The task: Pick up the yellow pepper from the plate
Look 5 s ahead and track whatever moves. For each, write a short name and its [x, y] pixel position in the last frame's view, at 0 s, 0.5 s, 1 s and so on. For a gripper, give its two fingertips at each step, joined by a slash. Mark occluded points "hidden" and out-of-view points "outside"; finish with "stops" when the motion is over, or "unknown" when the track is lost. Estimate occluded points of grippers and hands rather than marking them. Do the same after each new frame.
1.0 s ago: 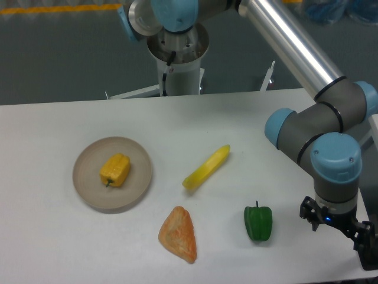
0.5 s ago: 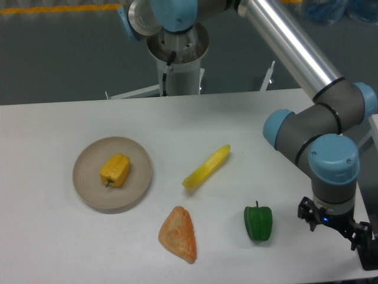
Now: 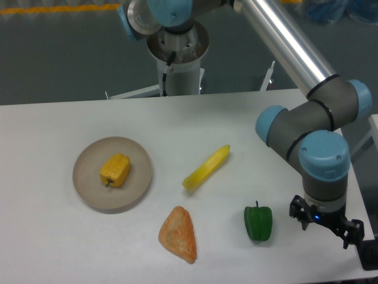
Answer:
yellow bell pepper: [115, 170] [115, 170] [115, 170] [115, 170] [115, 170] [115, 170] [115, 170] [115, 170] [115, 170] [113, 170] [140, 163]
gripper: [349, 247]/[310, 229] [308, 218]/[266, 209] [249, 180]/[212, 172] [182, 157]/[150, 146] [145, 161]/[115, 149] [130, 168]/[102, 156] [127, 169]/[100, 156] [127, 170]/[101, 157] [128, 172]/[105, 160] [121, 170]/[112, 166] [147, 162]/[137, 158]

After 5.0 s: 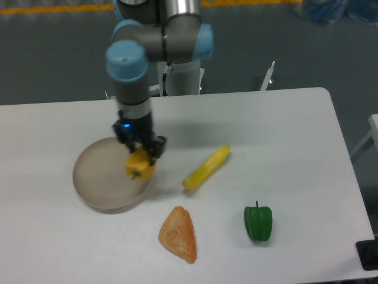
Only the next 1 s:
yellow bell pepper: [140, 163] [221, 156] [252, 169]
gripper: [147, 162]/[137, 158] [229, 153]/[218, 148] [263, 169]/[251, 164]

